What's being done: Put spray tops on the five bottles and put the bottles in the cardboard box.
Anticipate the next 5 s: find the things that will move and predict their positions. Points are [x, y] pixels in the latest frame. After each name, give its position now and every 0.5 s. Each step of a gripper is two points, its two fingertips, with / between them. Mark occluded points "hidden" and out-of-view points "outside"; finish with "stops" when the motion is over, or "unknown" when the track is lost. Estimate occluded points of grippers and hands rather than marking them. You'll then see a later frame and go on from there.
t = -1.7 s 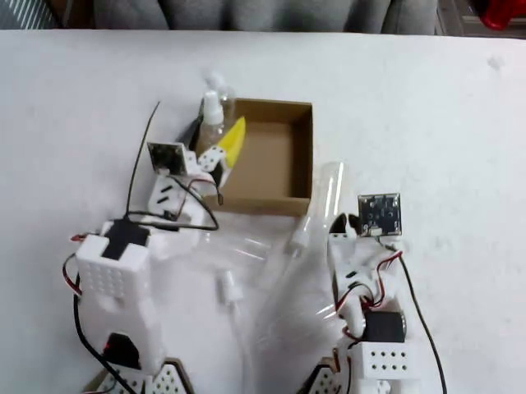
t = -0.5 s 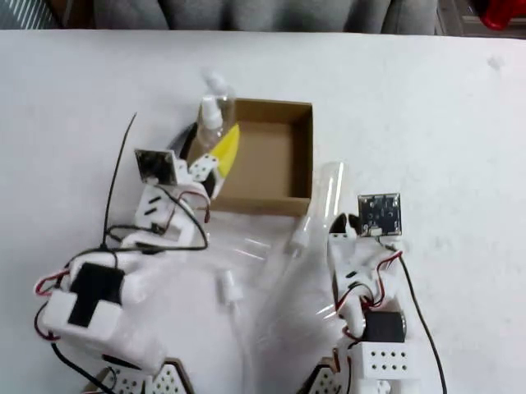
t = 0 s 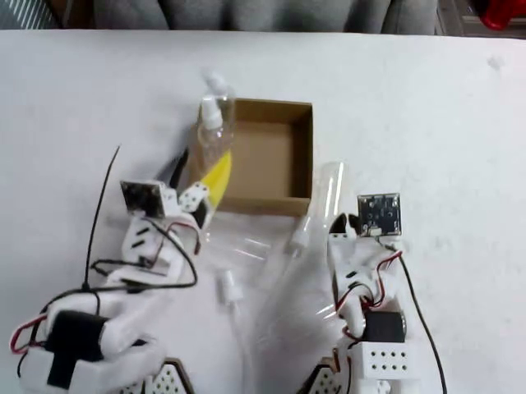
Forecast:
clear plastic bottle: [234, 248] [234, 248] [234, 248] [234, 248] [234, 248] [234, 248] [234, 248] [230, 252] [227, 257] [217, 263] [211, 266]
white spray top with tube: [233, 299] [233, 299] [233, 299] [233, 299] [233, 299] [233, 299] [233, 299] [229, 300] [225, 301] [210, 304] [202, 306]
left gripper: [187, 149]/[229, 150] [185, 162]/[206, 163] [180, 176]/[185, 176] [168, 191]/[174, 191] [171, 190]/[178, 190] [215, 195]/[225, 189] [203, 223]/[233, 216] [203, 227]/[235, 219] [203, 230]/[237, 223] [198, 239]/[236, 236] [193, 244]/[234, 240]

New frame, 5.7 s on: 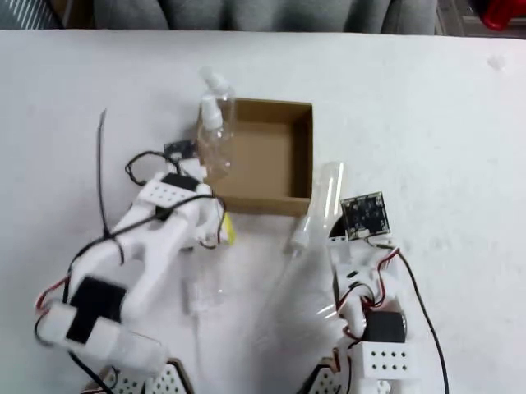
clear plastic bottle: [205, 268] [202, 270] [199, 259] [161, 230] [107, 229] [62, 247] [79, 256] [81, 254] [81, 252] stops
white spray top with tube: [196, 308] [181, 310] [178, 310] [178, 310] [178, 310] [178, 310] [180, 310] [180, 310] hidden hidden hidden
left gripper: [188, 247]/[232, 243] [182, 255]/[240, 249] [183, 241]/[225, 240] [140, 217]/[182, 213] [83, 218]/[126, 209] [37, 239]/[80, 227] [53, 245]/[96, 235] [59, 241]/[103, 232] [58, 240]/[102, 231] stops
right gripper: [343, 216]/[348, 215] [343, 216]/[348, 215] [343, 216]/[348, 215] [343, 218]/[348, 217] [332, 221]/[338, 219] [290, 227]/[296, 222] [230, 273]/[237, 268] [175, 302]/[196, 283] [168, 305]/[191, 286] [170, 304]/[190, 288] [174, 303]/[190, 289]

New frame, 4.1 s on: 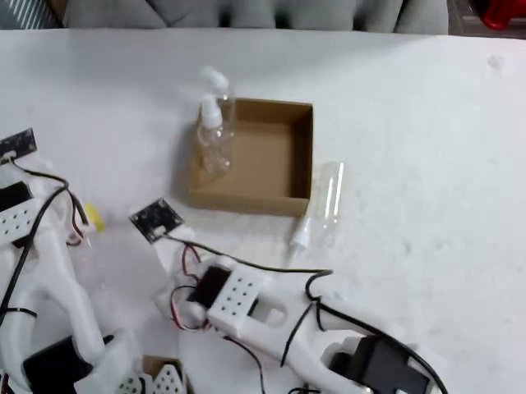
clear plastic bottle: [81, 252] [82, 250] [83, 249] [106, 232] [165, 191] [167, 190] [166, 195] [170, 194] stops
white spray top with tube: hidden hidden hidden hidden hidden [270, 137] [252, 84] [219, 70] [173, 76] [179, 59] [177, 61]
left gripper: [58, 240]/[102, 231] [58, 238]/[102, 229] [58, 237]/[102, 227] [83, 219]/[129, 211] [145, 174]/[196, 172] [153, 168]/[203, 173] [150, 169]/[202, 174] [154, 169]/[203, 175] [156, 172]/[204, 181] stops
right gripper: [166, 305]/[190, 286] [170, 304]/[190, 288] [175, 303]/[190, 290] [194, 284]/[208, 273] [234, 240]/[251, 227] [258, 122]/[284, 116] [231, 66]/[273, 56] [189, 58]/[240, 41] [149, 61]/[193, 44] [158, 42]/[196, 31] [157, 44]/[194, 34]

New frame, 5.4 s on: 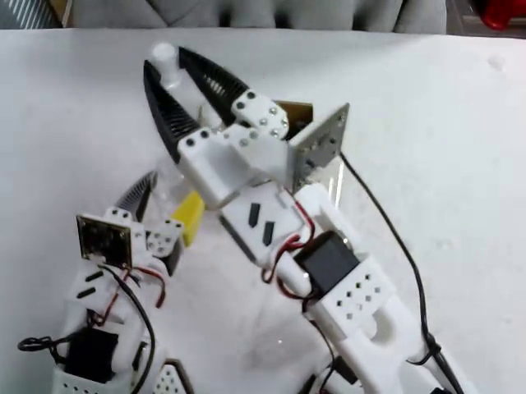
clear plastic bottle: [172, 195] [172, 195] [172, 195] [172, 195] [172, 195] [172, 195] [173, 195] [155, 178] [146, 171] [136, 166] [131, 165]
white spray top with tube: [168, 77] [145, 111] [150, 123] [157, 140] [161, 152] [164, 155] [167, 159] [134, 139] [119, 125] [98, 126] [85, 127]
left gripper: [156, 172]/[203, 182] [156, 172]/[203, 182] [156, 172]/[203, 182] [156, 172]/[203, 182] [155, 172]/[203, 182] [155, 172]/[203, 183] [155, 172]/[204, 183] [129, 158]/[175, 155] [121, 153]/[161, 140] [107, 154]/[144, 138] [103, 156]/[136, 135]
right gripper: [147, 60]/[180, 47] [121, 97]/[146, 84] [128, 115]/[150, 99] [137, 98]/[152, 89] [147, 89]/[157, 84] [156, 92]/[166, 87] [165, 94]/[175, 89] [211, 149]/[220, 144] [211, 223]/[218, 218] [201, 224]/[208, 219] [172, 228]/[179, 224]

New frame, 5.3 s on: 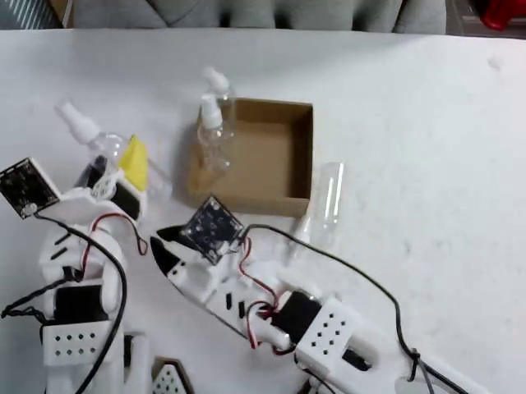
clear plastic bottle: [131, 165] [140, 173] [147, 178] [147, 175] [145, 171] [147, 170] [152, 171] [181, 176] [192, 156] [203, 159] [210, 158]
white spray top with tube: [84, 126] [91, 135] [96, 143] [92, 148] [88, 156] [96, 156] [112, 150] [155, 153] [167, 142] [193, 126] [202, 127]
left gripper: [103, 156]/[136, 135] [110, 164]/[146, 143] [116, 171]/[153, 150] [114, 170]/[151, 149] [112, 171]/[149, 149] [115, 170]/[155, 150] [121, 169]/[163, 152] [148, 168]/[199, 162] [153, 147]/[213, 143] [182, 139]/[231, 139] [192, 143]/[236, 143]
right gripper: [151, 236]/[157, 231] [153, 229]/[158, 224] [155, 221]/[160, 216] [157, 211]/[162, 206] [155, 205]/[160, 200] [177, 199]/[183, 195] [231, 182]/[237, 179] [315, 147]/[322, 145] [354, 157]/[360, 156] [358, 167]/[364, 167] [358, 167]/[364, 167]

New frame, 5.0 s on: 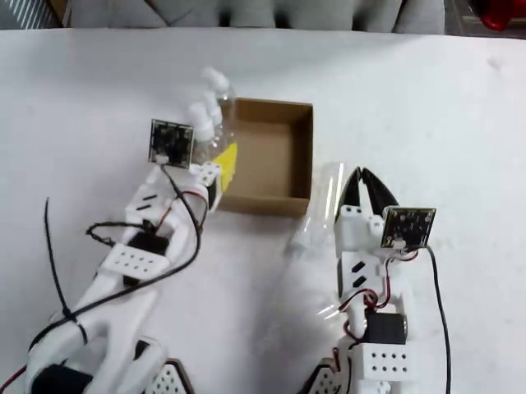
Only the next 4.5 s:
white spray top with tube: [202, 127] [201, 132] [200, 135] [201, 135] [201, 135] [200, 135] [203, 137] [206, 138] stops
left gripper: [192, 143]/[236, 143] [188, 149]/[232, 149] [186, 153]/[230, 154] [187, 153]/[230, 154] [186, 152]/[230, 153] [184, 152]/[230, 153] [185, 151]/[235, 156] [186, 150]/[241, 159] [182, 148]/[241, 157] [174, 165]/[237, 177]

